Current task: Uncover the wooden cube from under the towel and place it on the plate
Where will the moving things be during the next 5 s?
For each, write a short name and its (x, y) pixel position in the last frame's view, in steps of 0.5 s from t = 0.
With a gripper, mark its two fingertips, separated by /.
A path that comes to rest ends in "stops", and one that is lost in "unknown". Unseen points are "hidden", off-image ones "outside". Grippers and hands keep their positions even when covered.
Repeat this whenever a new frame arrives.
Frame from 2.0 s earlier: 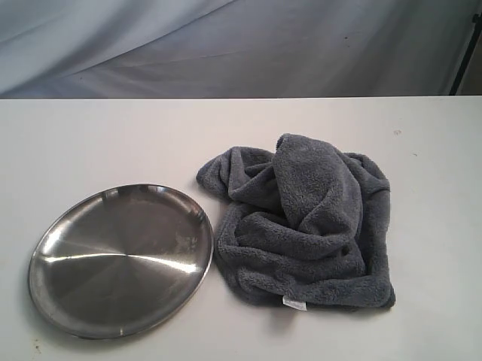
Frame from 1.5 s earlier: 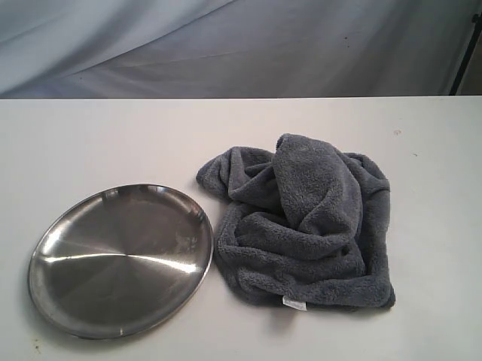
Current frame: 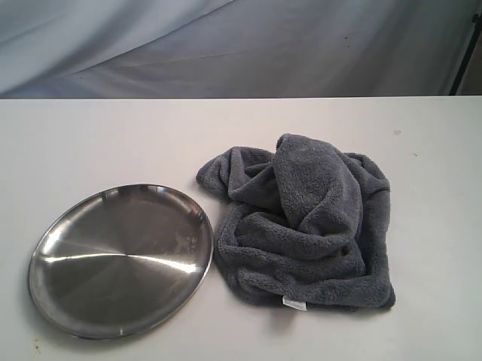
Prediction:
robot's right gripper: outside outside outside outside (464, 306)/(464, 306) (308, 291)/(308, 291) (317, 301)/(317, 301) (416, 254)/(416, 254) (367, 159)/(367, 159) (282, 116)/(282, 116) (185, 224)/(185, 224)

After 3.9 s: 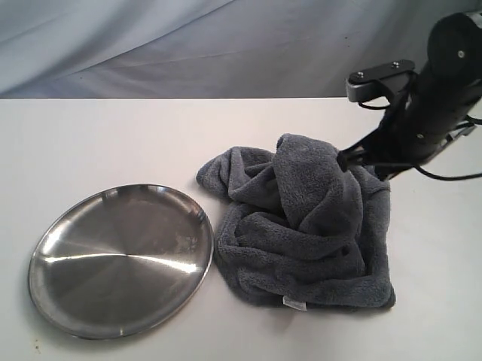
robot's right gripper: (380, 172)/(380, 172) (312, 115)/(312, 115) (190, 199)/(190, 199) (273, 271)/(273, 271) (403, 215)/(403, 215) (364, 152)/(364, 152) (297, 126)/(297, 126) (232, 170)/(232, 170) (199, 265)/(199, 265) (350, 289)/(350, 289) (410, 218)/(410, 218)

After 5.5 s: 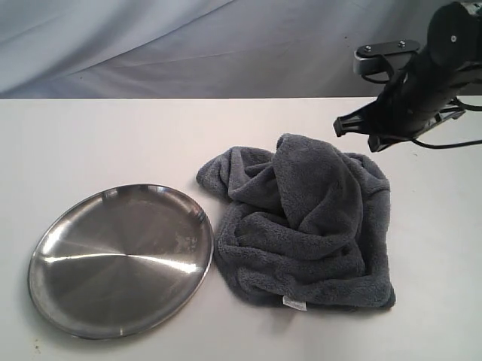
grey towel: (303, 224) (303, 224) (303, 224) (303, 224) (303, 224) (303, 224) (303, 225) (309, 226) (317, 228) (324, 230) (325, 231)
robot's right gripper: (373, 146)/(373, 146) (299, 119)/(299, 119) (251, 181)/(251, 181) (265, 169)/(265, 169) (252, 155)/(291, 135) (279, 169)/(319, 150) (299, 181)/(310, 175) (351, 73)/(357, 71) (365, 91)/(371, 88) (341, 165)/(359, 155) (306, 152)/(344, 139)

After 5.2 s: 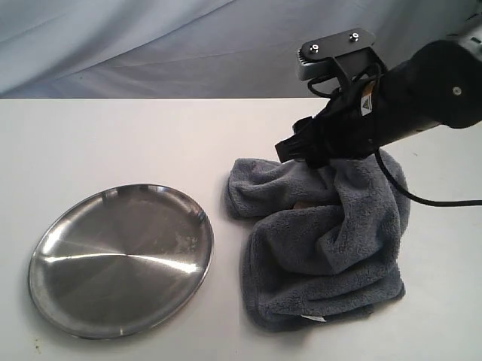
grey towel: (325, 231) (325, 231) (327, 230) (331, 229) (331, 229) (331, 231) (334, 236) (335, 238) stops
robot's right gripper: (293, 154)/(332, 139) (286, 209)/(323, 192) (318, 256)/(350, 238) (348, 291)/(382, 273) (326, 193)/(359, 182) (302, 217)/(326, 208) (303, 181)/(323, 177) (339, 145)/(359, 141) (329, 204)/(356, 191) (340, 237)/(355, 229) (346, 257)/(361, 248)

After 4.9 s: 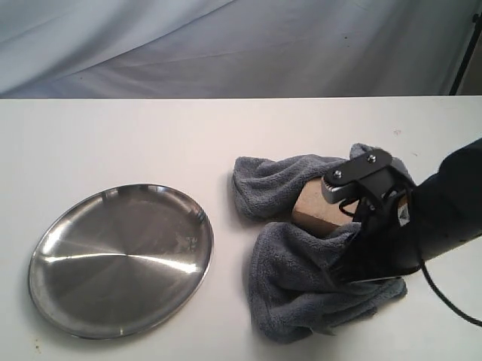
wooden cube: (326, 214) (326, 214) (326, 214) (326, 214) (326, 214) (328, 214) (328, 214) (330, 209) (333, 200) (334, 189) (327, 167)
robot's right gripper: (349, 270)/(364, 261) (311, 203)/(358, 167) (321, 208)/(350, 160) (320, 219)/(344, 170) (330, 201)/(348, 159) (312, 219)/(339, 175) (314, 227)/(340, 185) (314, 226)/(339, 189) (314, 201)/(342, 164) (326, 215)/(355, 177) (329, 174)/(366, 135)

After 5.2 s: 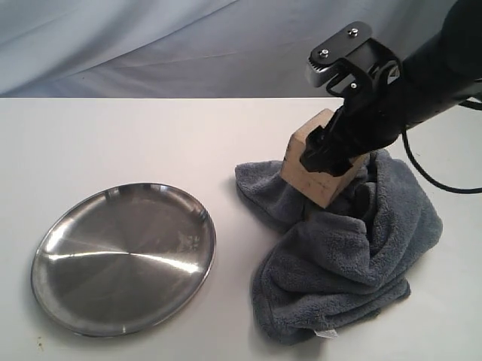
wooden cube: (325, 158) (258, 180) (180, 209) (141, 228) (133, 234) stops
robot's right gripper: (304, 164)/(344, 130) (236, 188)/(273, 149) (159, 224)/(193, 179) (113, 239)/(146, 193) (114, 244)/(149, 201) (100, 248)/(142, 198) (102, 198)/(149, 144) (266, 101)/(271, 98) (473, 59)/(473, 59) outside outside

